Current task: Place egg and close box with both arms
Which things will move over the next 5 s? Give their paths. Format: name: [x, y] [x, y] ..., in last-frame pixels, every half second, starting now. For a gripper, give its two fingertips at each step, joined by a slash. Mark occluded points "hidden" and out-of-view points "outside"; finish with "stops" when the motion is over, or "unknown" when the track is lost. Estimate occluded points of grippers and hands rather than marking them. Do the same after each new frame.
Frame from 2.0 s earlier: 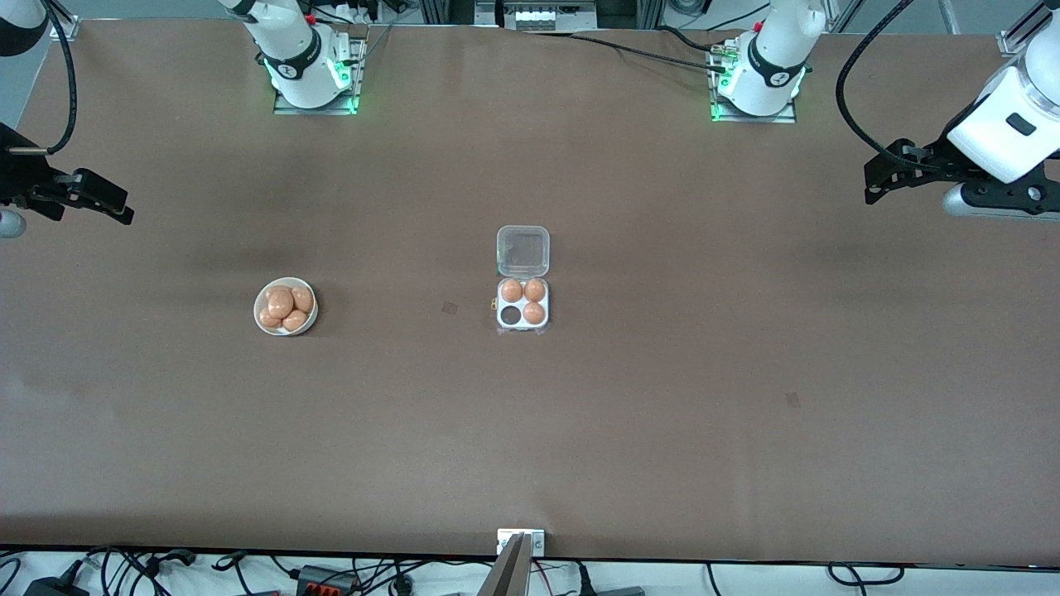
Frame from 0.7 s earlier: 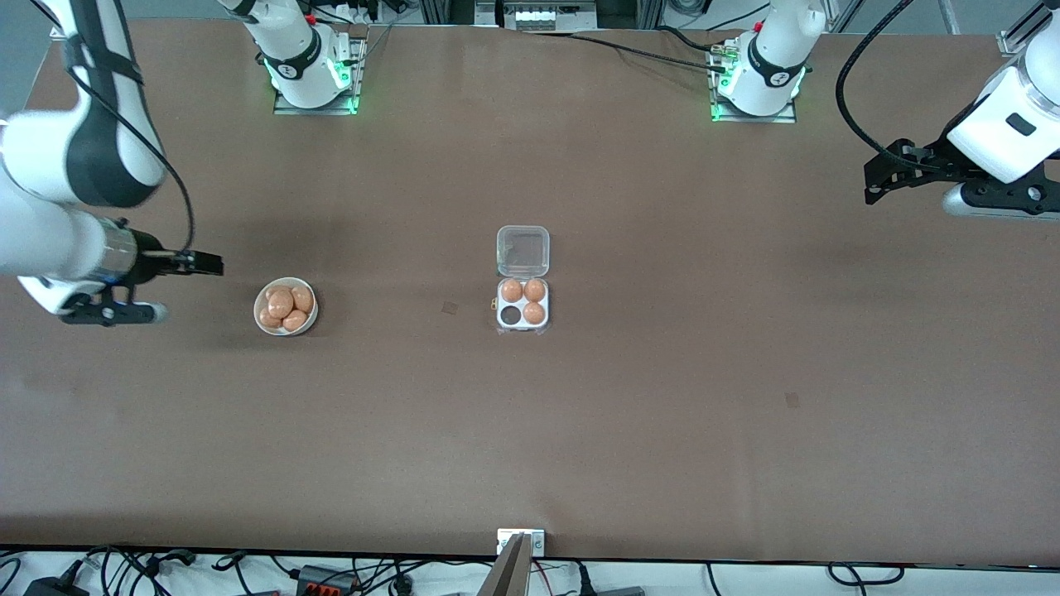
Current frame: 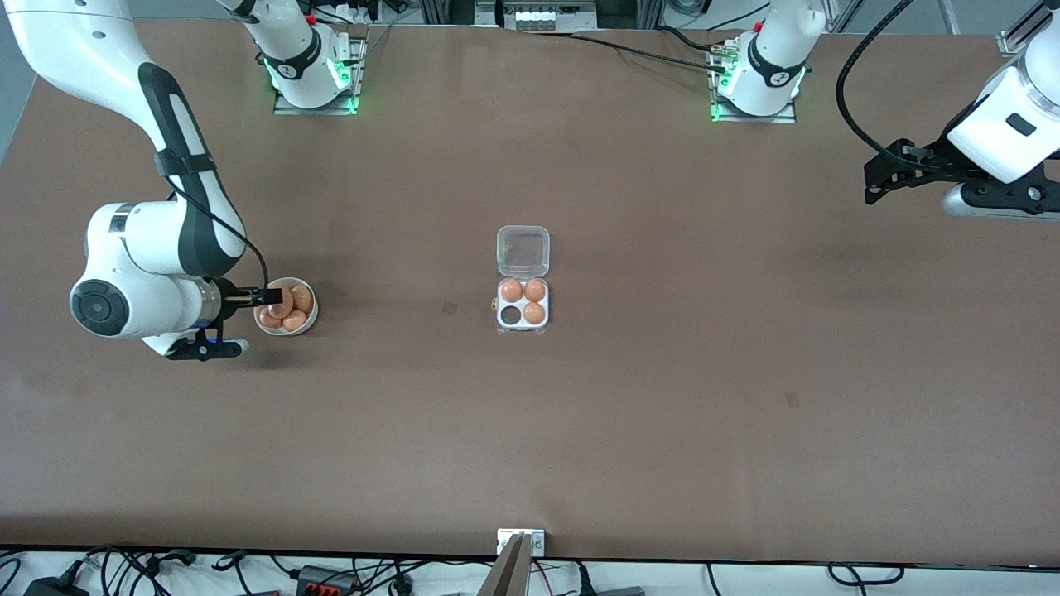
brown egg: [280, 303] [280, 303] [280, 303] [277, 304] [319, 306] [411, 305] [455, 306] [481, 309] [508, 311] stops
robot's right gripper: [233, 295]/[277, 294] [255, 295]/[297, 295] [264, 295]/[298, 295] [272, 297]/[293, 296] [279, 316]/[302, 312] [391, 315]/[414, 306] [485, 302]/[507, 293] [495, 306]/[516, 298] [497, 309]/[518, 301] [494, 313]/[526, 302] [488, 317]/[531, 304]

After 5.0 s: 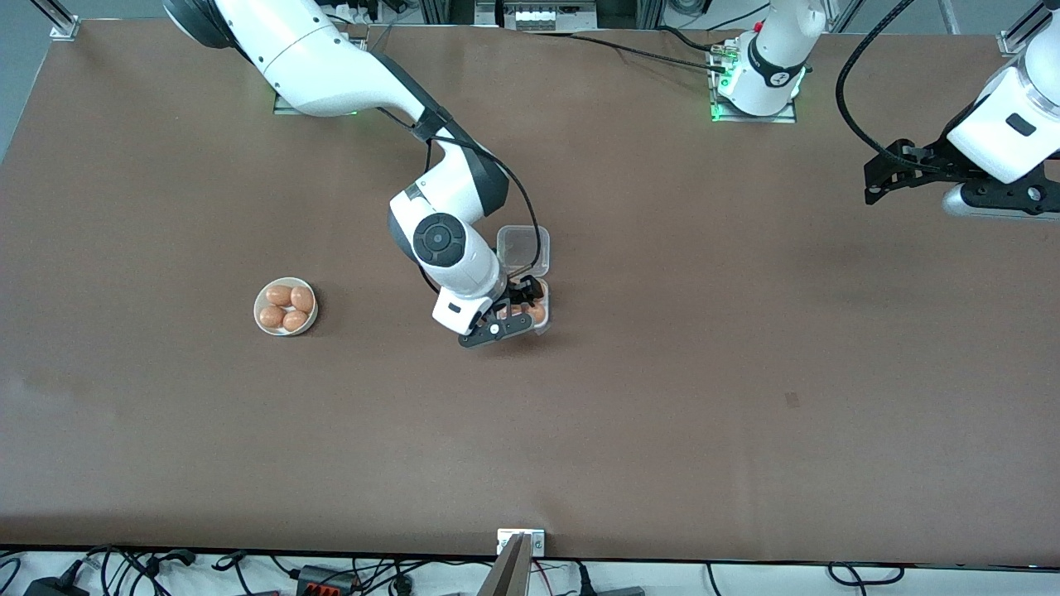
clear plastic egg box lid: [523, 250] [523, 250] [523, 250] [523, 250] [523, 250] [523, 250] [523, 250] [523, 250] [523, 255] [522, 279] [522, 300]
robot's left gripper: [869, 198]/[943, 203] [865, 187]/[937, 191] [835, 192]/[902, 198] [804, 185]/[833, 191] [701, 181]/[702, 181] [588, 169]/[589, 169] [550, 169]/[551, 169] [536, 200]/[536, 200] [524, 232]/[524, 232] [524, 265]/[525, 265] [524, 272]/[525, 272]
robot's right gripper: [488, 317]/[531, 304] [451, 326]/[497, 315] [303, 341]/[355, 342] [231, 330]/[285, 337] [106, 281]/[167, 292] [28, 241]/[92, 250] [50, 246]/[114, 253] [75, 219]/[136, 225] [77, 220]/[138, 224] [76, 221]/[138, 225] [60, 219]/[120, 226]

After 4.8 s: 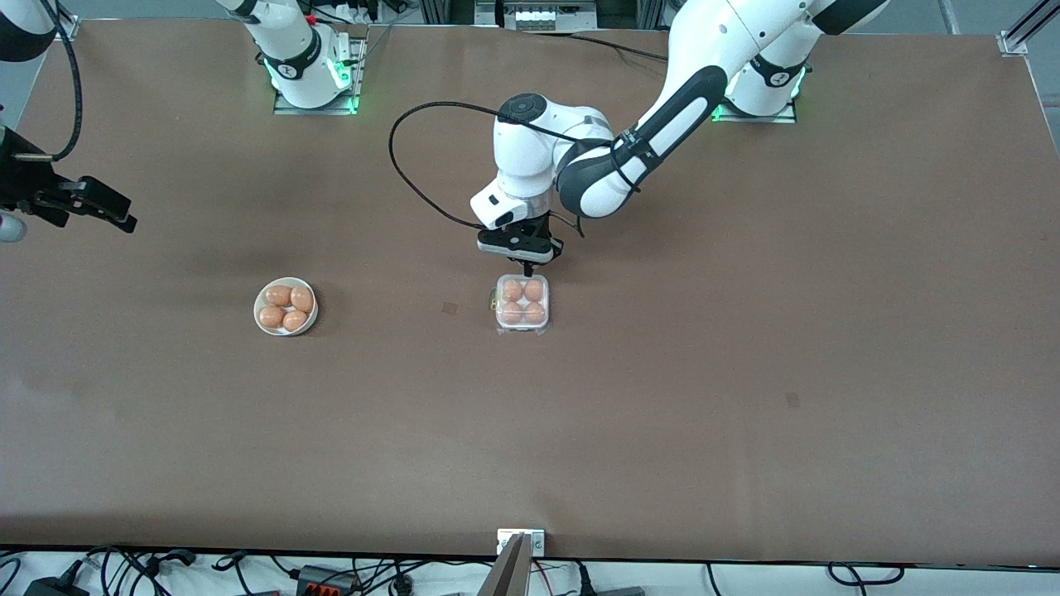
robot's left gripper: [527, 273]/[528, 273] [518, 286]/[519, 286] [517, 289]/[519, 289] [529, 280]/[532, 281] [594, 249]/[597, 249] [648, 221]/[675, 227] [667, 196]/[721, 212] [744, 192]/[805, 203] [845, 249]/[912, 252] [870, 184]/[938, 186] [861, 182]/[928, 185]
robot's right gripper: [69, 221]/[130, 226] [59, 219]/[120, 226] [63, 220]/[123, 227] [66, 221]/[126, 227] [66, 214]/[126, 221] [68, 205]/[129, 211] [77, 205]/[136, 211] [75, 200]/[135, 205] [84, 201]/[144, 205] stops

